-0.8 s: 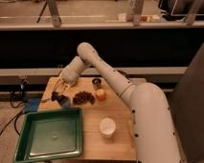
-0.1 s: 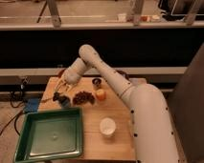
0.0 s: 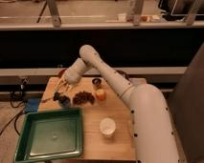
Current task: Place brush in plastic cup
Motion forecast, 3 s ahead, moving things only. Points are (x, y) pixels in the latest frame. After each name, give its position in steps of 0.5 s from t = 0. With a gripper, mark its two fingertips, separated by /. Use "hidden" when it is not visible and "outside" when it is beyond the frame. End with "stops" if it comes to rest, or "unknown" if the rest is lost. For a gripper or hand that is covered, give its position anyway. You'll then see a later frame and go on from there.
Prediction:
black brush: (60, 99) (60, 99) (59, 98) (57, 97) (53, 101) (48, 108) (45, 111)
robot's right gripper: (58, 95)/(57, 94) (60, 95)/(59, 94) (61, 95)/(60, 94) (60, 97)/(58, 95) (63, 102)/(53, 92) (67, 104)/(51, 89) (67, 103)/(53, 88)

